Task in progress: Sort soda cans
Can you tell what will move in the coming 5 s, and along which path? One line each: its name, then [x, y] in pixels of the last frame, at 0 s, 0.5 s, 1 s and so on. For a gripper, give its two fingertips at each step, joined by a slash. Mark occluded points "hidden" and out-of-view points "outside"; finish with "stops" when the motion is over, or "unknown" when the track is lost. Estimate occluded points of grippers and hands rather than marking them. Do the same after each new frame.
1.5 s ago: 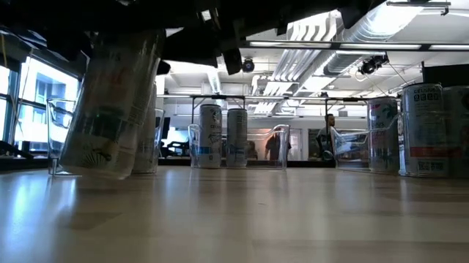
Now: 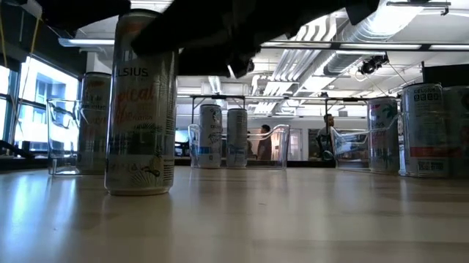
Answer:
orange Celsius Tropical Vibe can: [142, 102] [146, 103] [150, 104] [162, 108] [169, 110] [160, 97] [145, 50] [128, 5] [94, 56] [94, 96] hidden
robot's left gripper: [129, 3]/outside [141, 21]/outside [154, 53]/[139, 23] [170, 78]/[166, 52] [197, 77]/[196, 48] [191, 48]/[189, 24] [173, 16]/outside outside [112, 25]/[118, 20] [111, 58]/[116, 50] [117, 77]/[121, 67]
robot's right gripper: [138, 51]/[161, 73] [218, 47]/[230, 65] [232, 31]/[243, 49] [231, 31]/[243, 49] [232, 31]/[244, 49] [234, 34]/[246, 52] [235, 36]/[247, 53] [235, 36]/[247, 53] [235, 36]/[247, 53] [231, 41]/[245, 55] [230, 40]/[244, 55]

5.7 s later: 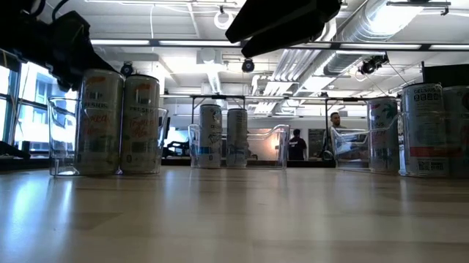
orange Celsius Tropical Vibe can: hidden hidden hidden hidden hidden [113, 127] [128, 127] hidden hidden hidden hidden
orange Celsius Tropical Vibe can: [100, 122] [100, 122] [100, 122] [100, 122] [103, 122] [119, 123] [136, 125] [142, 126] stops
orange Celsius Tropical Vibe can: [140, 124] [140, 124] [140, 124] [140, 124] [142, 124] [156, 126] [171, 127] [177, 128] stops
clear plastic bin: [107, 137] [107, 137] [107, 137] [107, 137] [110, 138] [128, 139] [145, 140] [151, 140] stops
robot's left gripper: [118, 90]/[122, 80] [124, 47]/[127, 34] [104, 47]/[104, 47] [32, 99]/[32, 99] [55, 133]/[55, 133] [76, 130]/[76, 130] [92, 136]/[92, 136] [111, 128]/[111, 128] [127, 89]/[127, 89] [80, 101]/[80, 101] [81, 140]/[81, 140]
robot's right gripper: [230, 40]/[244, 55] [234, 41]/[247, 55] [255, 30]/[265, 45] [258, 31]/[265, 43] [255, 31]/[264, 43] [255, 32]/[263, 44] [255, 32]/[264, 44] [251, 34]/[263, 45] [210, 94]/[223, 99] [222, 138]/[224, 138] [211, 147]/[211, 147]

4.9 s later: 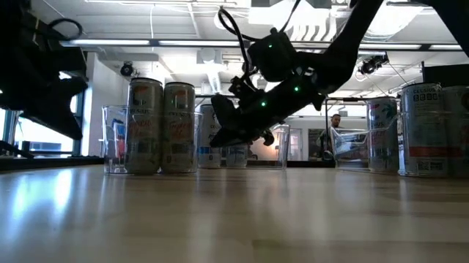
clear plastic bin: [239, 147] [240, 147] [243, 147] [245, 147] [245, 147] [247, 147] [252, 147] [266, 146] [275, 143] [284, 142] [284, 142]
blue-striped Celsius can: [210, 136] [211, 136] [214, 136] [215, 136] [215, 136] [217, 136] [220, 135] [232, 134] [231, 128] [243, 122] [243, 122]
blue-striped Celsius can: [237, 138] [237, 138] [239, 138] [240, 138] [240, 138] [243, 138] [247, 138] [259, 137] [260, 133] [269, 128] [269, 128]
robot's left gripper: [80, 137]/[80, 137] [92, 147]/[92, 147] [100, 155]/[100, 155] [94, 158]/[94, 158] [79, 160]/[79, 160] stops
robot's right gripper: [212, 147]/[212, 147] [200, 144]/[200, 144] [196, 147]/[196, 147] [228, 124]/[228, 124] [244, 117]/[250, 118] [223, 138]/[228, 135] [228, 144]/[229, 143] [249, 145]/[249, 145] [262, 143]/[262, 143] [282, 118]/[279, 117] [248, 45]/[245, 51]

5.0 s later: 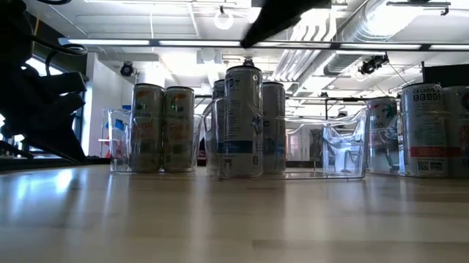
orange Celsius Tropical Vibe can: [147, 128] [147, 128] [147, 128] [147, 128] [147, 128] [147, 128] [147, 128] [147, 128] [147, 128] [154, 129] [157, 130]
clear plastic bin: [155, 142] [155, 142] [155, 142] [155, 142] [155, 142] [155, 142] [155, 142] [155, 142] [155, 142] [162, 142] [165, 142]
clear plastic bin: [284, 142] [284, 142] [284, 142] [261, 141] [262, 140] [284, 140] [284, 140] [283, 140] [266, 141] [247, 141] [245, 142]
blue-striped Celsius can: [243, 122] [243, 122] [241, 122] [239, 120] [278, 117] [293, 121] [293, 121] [292, 121] [279, 122] [265, 123] [264, 124]
blue-striped Celsius can: [269, 128] [269, 128] [269, 128] [248, 127] [256, 126] [276, 127] [276, 127] [275, 127] [263, 128] [250, 129] [249, 129]
blue-striped Celsius can: [228, 127] [228, 127] [226, 127] [209, 124] [230, 119] [251, 123] [251, 123] [249, 123] [236, 123] [222, 123] [222, 123]
red-striped Celsius can: [425, 130] [425, 130] [425, 130] [425, 130] [425, 130] [425, 130] [425, 130] [419, 131] [409, 131] stops
red-striped Celsius can: [459, 131] [459, 131] [459, 131] [459, 131] [459, 131] [459, 131] [459, 131] [454, 132] [445, 132] stops
robot's left gripper: [79, 160]/[83, 160] [80, 160]/[83, 160] [80, 160]/[83, 160] [80, 160]/[83, 160] [80, 160]/[83, 160] [80, 160]/[83, 160] [79, 160]/[83, 160] [78, 161]/[82, 161] [83, 159]/[83, 159] [111, 156]/[111, 156] [105, 156]/[105, 156]
robot's right gripper: [248, 45]/[245, 51] [211, 80]/[220, 82] [212, 100]/[216, 100] [221, 100]/[222, 100] [300, 95]/[300, 95] [320, 81]/[315, 80] [396, 83]/[391, 82] [368, 163]/[368, 163] [324, 160]/[324, 160] [297, 150]/[297, 150] [297, 133]/[297, 133]

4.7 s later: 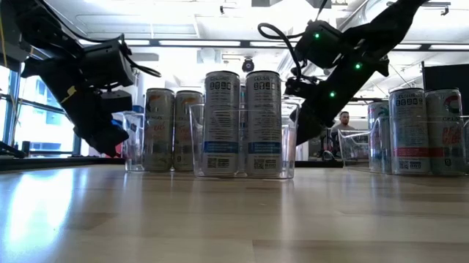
orange Celsius Tropical Vibe can: hidden hidden hidden hidden hidden hidden hidden [190, 134] [184, 134] [176, 134] [175, 134]
orange Celsius Tropical Vibe can: [158, 130] [157, 130] [157, 130] [162, 130] [162, 130] [163, 130] [168, 130] [157, 131] [145, 131] [139, 131] [137, 131]
orange Celsius Tropical Vibe can: [188, 131] [186, 131] [186, 131] [192, 131] [192, 131] [193, 131] [197, 131] [185, 131] [172, 131] [168, 131] [166, 131]
clear plastic bin: [166, 142] [164, 142] [164, 142] [170, 142] [171, 142] [172, 143] [177, 143] [167, 143] [156, 143] [149, 143] [148, 143]
clear plastic bin: [245, 142] [245, 142] [245, 142] [248, 142] [256, 142] [259, 142] [259, 142] [244, 144] [232, 145] [225, 145] [225, 145]
blue-striped Celsius can: [263, 123] [264, 124] [264, 124] [266, 124] [274, 125] [277, 125] [276, 126] [261, 128] [247, 131] [239, 131] [239, 131]
blue-striped Celsius can: [248, 129] [249, 129] [249, 129] [251, 129] [257, 130] [259, 131] [259, 131] [246, 133] [235, 134] [229, 134] [229, 134]
blue-striped Celsius can: [221, 123] [223, 123] [223, 123] [225, 123] [233, 124] [237, 124] [237, 125] [225, 128] [214, 130] [207, 131] [207, 131]
robot's left gripper: [115, 155]/[115, 155] [96, 152]/[96, 152] [96, 145]/[96, 145] [122, 140]/[122, 140] [117, 141]/[117, 141] [134, 148]/[134, 148] [144, 145]/[144, 145] [137, 125]/[137, 125] [130, 126]/[130, 126] [131, 118]/[131, 118] [128, 91]/[128, 91]
robot's right gripper: [292, 147]/[292, 147] [301, 106]/[301, 106] [314, 114]/[314, 114] [274, 146]/[274, 146] [307, 147]/[307, 147] [358, 135]/[358, 135] [324, 139]/[324, 139] [286, 146]/[286, 146] [275, 147]/[275, 147] [268, 154]/[268, 154] [291, 94]/[291, 94]

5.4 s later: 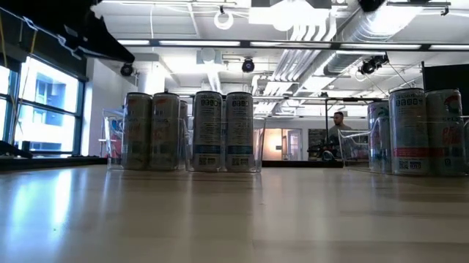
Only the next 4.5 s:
blue-striped Celsius can: hidden hidden hidden hidden hidden hidden hidden [283, 52] [260, 96] [251, 116]
robot's left gripper: [136, 61]/[136, 61] [134, 62]/[134, 62] [132, 72]/[132, 72] [130, 76]/[130, 76] [126, 81]/[126, 81] stops
robot's right gripper: outside outside outside outside outside outside [415, 28]/[423, 40] [280, 26]/[290, 31] [255, 94]/[265, 98] [245, 111]/[255, 116]

